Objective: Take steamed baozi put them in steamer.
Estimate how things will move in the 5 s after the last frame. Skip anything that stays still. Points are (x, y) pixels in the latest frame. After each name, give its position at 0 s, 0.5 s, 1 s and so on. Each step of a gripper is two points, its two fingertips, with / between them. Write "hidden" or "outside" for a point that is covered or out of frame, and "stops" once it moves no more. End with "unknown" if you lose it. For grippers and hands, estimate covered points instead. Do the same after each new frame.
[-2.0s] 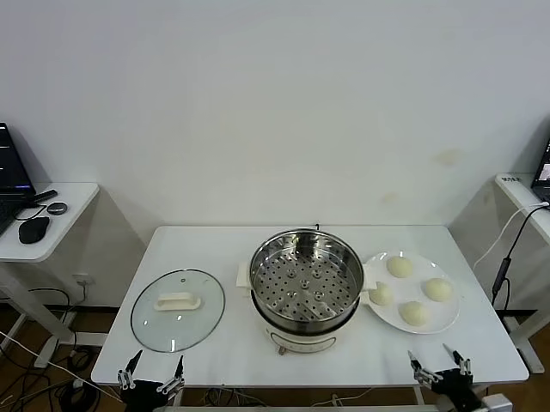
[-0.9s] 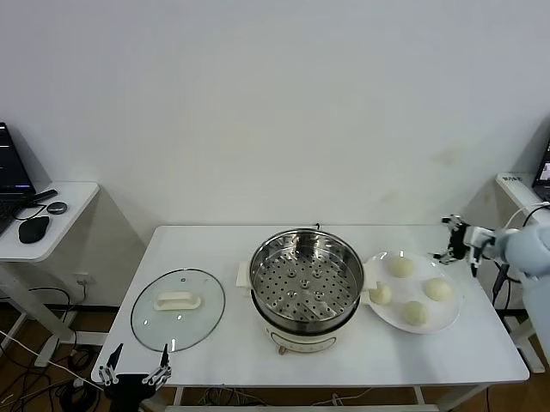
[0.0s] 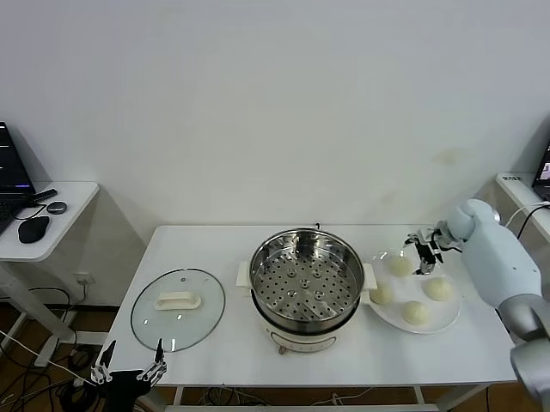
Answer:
white steamed baozi: (400, 267) (400, 267) (400, 267) (401, 265) (393, 255) (360, 221) (329, 192) (309, 224) (298, 247) (297, 254) (298, 257)
robot's left gripper: (114, 341)/(159, 340) (113, 339)/(159, 337) (114, 338)/(159, 336) (114, 336)/(159, 334) (116, 335)/(161, 333) (120, 327)/(165, 326) (119, 322)/(164, 320) (121, 321)/(165, 318) stops
robot's right gripper: (403, 248)/(412, 274) (397, 249)/(404, 274) (398, 254)/(405, 279) (399, 256)/(404, 276) (404, 249)/(408, 268) (384, 196)/(390, 216) (317, 183)/(333, 202) (291, 223)/(313, 233) (288, 244)/(310, 250) (287, 251)/(309, 256) (285, 256)/(311, 262)

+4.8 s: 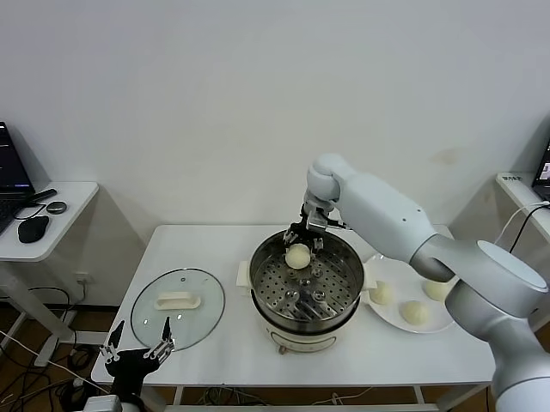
white steamed baozi: (382, 294) (382, 294) (382, 294) (382, 294) (382, 294) (382, 294) (382, 294) (381, 293) (381, 291) (371, 273) (359, 251)
robot's left gripper: (122, 321)/(166, 317) (123, 321)/(167, 318) (125, 317)/(169, 314) (128, 312)/(172, 310) (129, 317)/(173, 315) (129, 324)/(172, 322) (128, 328)/(171, 326) (129, 328)/(172, 325) (130, 326)/(172, 324) (133, 325)/(175, 323) (135, 317)/(178, 315)
robot's right gripper: (287, 253)/(309, 259) (284, 249)/(313, 258) (305, 206)/(332, 226) (387, 198)/(401, 229) (404, 246)/(411, 275) (388, 271)/(395, 298) (379, 278)/(386, 304) (374, 278)/(381, 304) (376, 282)/(382, 305) (380, 280)/(384, 296) (382, 242)/(386, 259)

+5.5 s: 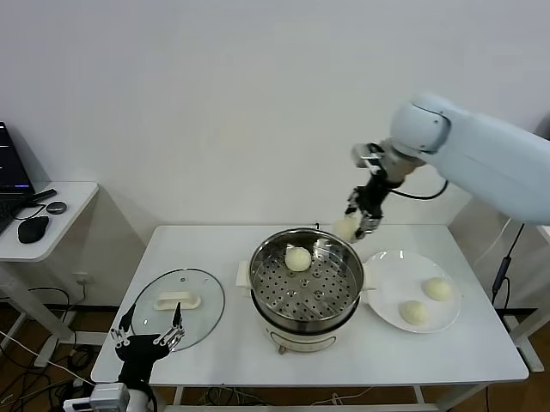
white steamed baozi: (346, 228) (316, 248) (285, 268) (271, 282) stops
robot's left gripper: (134, 306)/(178, 304) (131, 301)/(175, 299) (136, 298)/(179, 296) (137, 298)/(181, 295) (137, 297)/(181, 295) (143, 296)/(186, 295) (144, 308)/(185, 306) (146, 318)/(187, 316) (146, 321)/(187, 320) stops
robot's right gripper: (342, 225)/(349, 244) (290, 256)/(295, 274) (277, 268)/(281, 286) (271, 276)/(275, 296) (272, 265)/(277, 294) (334, 230)/(341, 261) (408, 260)/(420, 290) (420, 285)/(431, 314) (414, 296)/(424, 324) (412, 299)/(421, 327) (414, 305)/(420, 325)

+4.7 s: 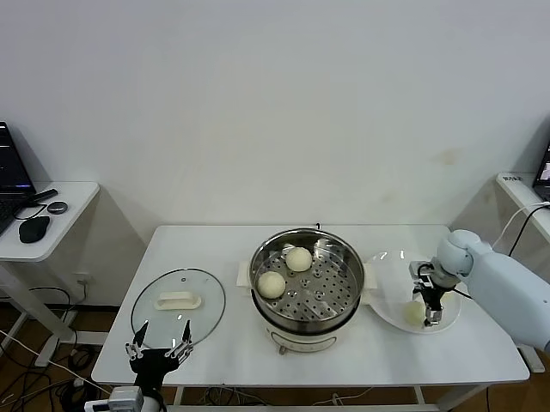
white steamed baozi: (415, 313) (416, 312) (408, 301) (367, 252) (322, 227) (310, 259) (303, 295) (305, 304) stops
robot's left gripper: (147, 322)/(187, 320) (148, 322)/(188, 321) (150, 320)/(190, 318) (144, 312)/(185, 310) stops
robot's right gripper: (413, 300)/(422, 327) (414, 307)/(418, 322) (416, 300)/(419, 311) (383, 235)/(387, 246) (317, 224)/(329, 235) (300, 259)/(316, 261) (293, 295)/(309, 293) (300, 308)/(315, 306) (292, 305)/(323, 302) (298, 279)/(334, 282) (366, 220)/(388, 249)

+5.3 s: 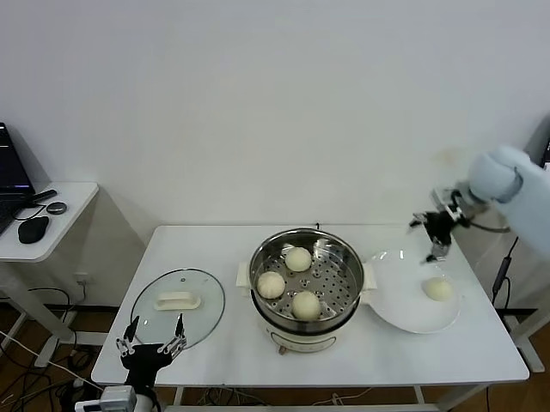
white steamed baozi: (438, 289) (438, 289) (438, 289) (438, 289) (438, 289) (438, 288) (435, 278) (406, 247) (361, 241) (338, 254) (330, 264)
robot's left gripper: (138, 316)/(180, 313) (139, 321)/(181, 319) (139, 322)/(180, 320) (141, 323)/(181, 321) (141, 324)/(182, 322) (142, 323)/(183, 321) (143, 320)/(184, 318) (142, 309)/(184, 307) (135, 303)/(178, 301) (133, 297)/(177, 296) (132, 297)/(176, 295)
robot's right gripper: (406, 232)/(418, 262) (430, 260)/(440, 287) (431, 272)/(441, 298) (434, 274)/(442, 299) (434, 276)/(442, 302) (434, 278)/(439, 298) (435, 277)/(439, 291) (412, 240)/(415, 254) (357, 233)/(361, 248) (334, 251)/(339, 267) (328, 263)/(332, 278)

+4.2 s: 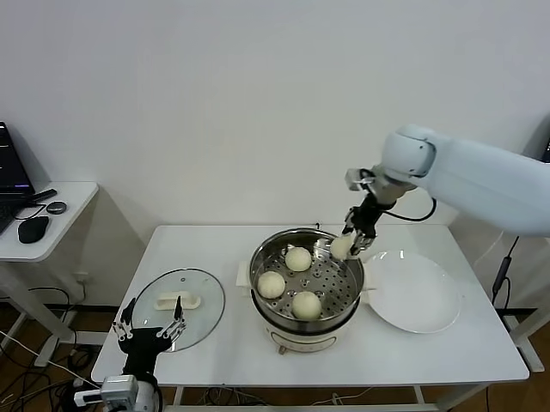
white steamed baozi: (342, 247) (335, 258) (327, 269) (329, 272) stops
robot's left gripper: (134, 299)/(177, 298) (132, 298)/(176, 296) (133, 298)/(177, 296) (135, 299)/(178, 297) (134, 301)/(177, 298) (121, 296)/(166, 290) (113, 284)/(160, 283) (137, 268)/(170, 282) (173, 281)/(183, 301) (171, 286)/(178, 308) (165, 283)/(172, 304)
robot's right gripper: (343, 242)/(349, 258) (331, 256)/(335, 271) (328, 264)/(332, 279) (327, 259)/(334, 285) (320, 227)/(322, 257) (342, 122)/(320, 147) (426, 158)/(395, 159) (451, 254)/(420, 247) (470, 280)/(439, 271) (474, 290)/(442, 280) (477, 296)/(444, 285)

